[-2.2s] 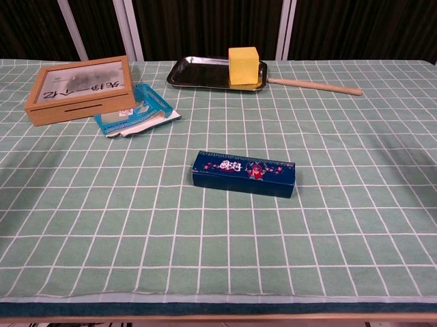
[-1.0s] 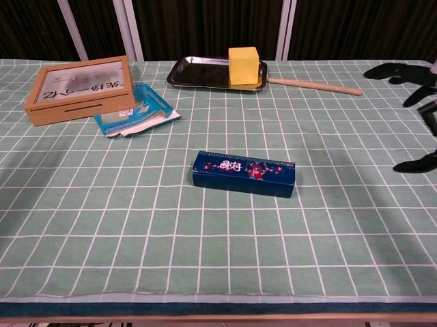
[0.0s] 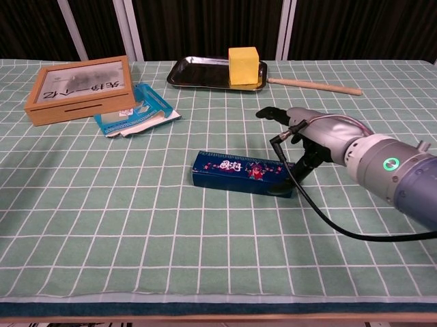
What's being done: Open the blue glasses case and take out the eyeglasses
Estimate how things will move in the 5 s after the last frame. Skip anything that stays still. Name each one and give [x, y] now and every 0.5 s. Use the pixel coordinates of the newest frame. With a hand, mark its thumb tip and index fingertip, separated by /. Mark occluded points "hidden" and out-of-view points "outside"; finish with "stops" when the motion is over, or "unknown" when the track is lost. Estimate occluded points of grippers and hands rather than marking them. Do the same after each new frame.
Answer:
right robot hand: [268, 191]/[256, 115] [268, 191]/[260, 121] [269, 186]/[263, 118] [259, 187]/[254, 124] [241, 186]/[233, 138] [230, 187]/[221, 142] [224, 188]/[213, 145] [222, 189]/[209, 151] [222, 190]/[209, 155] stops

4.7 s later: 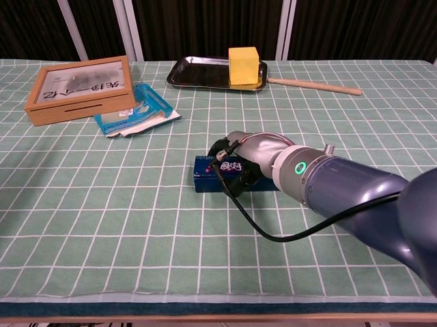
blue glasses case: [244, 174] [244, 172] [246, 171] [249, 170] [254, 167] [256, 164] [256, 166] [255, 159] stops
right robot hand: [225, 191]/[209, 157] [225, 189]/[210, 155] [227, 187]/[212, 153] [233, 184]/[216, 152] [243, 175]/[224, 149] [251, 170]/[231, 146] [251, 149]/[232, 125] [252, 123]/[231, 87] [269, 158]/[239, 120] [271, 190]/[236, 152] [257, 202]/[223, 162]

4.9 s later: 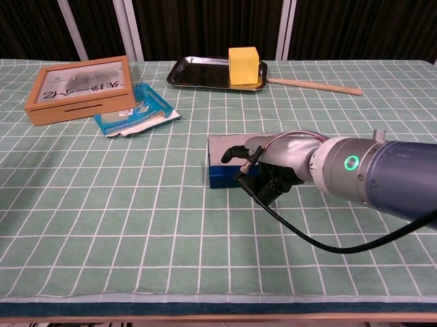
blue glasses case: [255, 161] [255, 161] [242, 172] [245, 180] [266, 182] [294, 180] [310, 175] [319, 170] [324, 166] stops
wire-frame eyeglasses: hidden hidden hidden [274, 176] [284, 172] [300, 164] [310, 158] [314, 154] [315, 151] stops
right robot hand: [257, 202]/[223, 161] [257, 205]/[223, 166] [260, 214]/[227, 186] [288, 220]/[257, 200] [328, 214]/[296, 202] [357, 192]/[331, 188] [366, 175]/[345, 172] [368, 165]/[348, 162] [366, 155]/[349, 153] [365, 151]/[348, 149] [365, 150]/[346, 143]

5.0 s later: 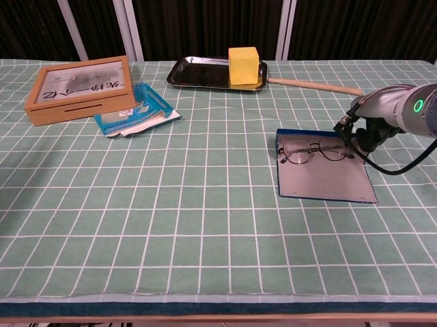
right robot hand: [365, 150]/[346, 143] [346, 119]/[330, 95] [334, 128]/[327, 114] [326, 133]/[322, 125] [326, 136]/[321, 129] [326, 138]/[321, 133] [327, 140]/[323, 134] [327, 141]/[323, 135] [326, 141]/[323, 136] [325, 139]/[321, 133] [323, 134]/[319, 128]

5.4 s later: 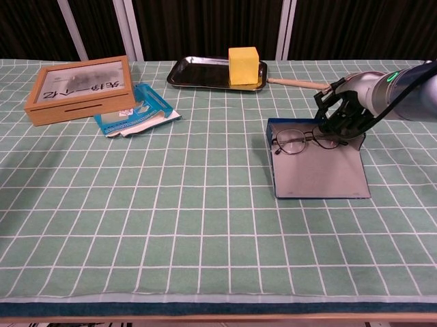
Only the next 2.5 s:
blue glasses case: [318, 158] [306, 142] [306, 135] [310, 134] [312, 127] [307, 123]
wire-frame eyeglasses: [309, 139] [300, 124] [304, 132] [319, 174] [322, 182] [322, 182]
right robot hand: [320, 129]/[316, 123] [312, 115]/[311, 106] [311, 111]/[317, 102] [314, 109]/[319, 99] [315, 103]/[321, 92] [306, 102]/[316, 90]

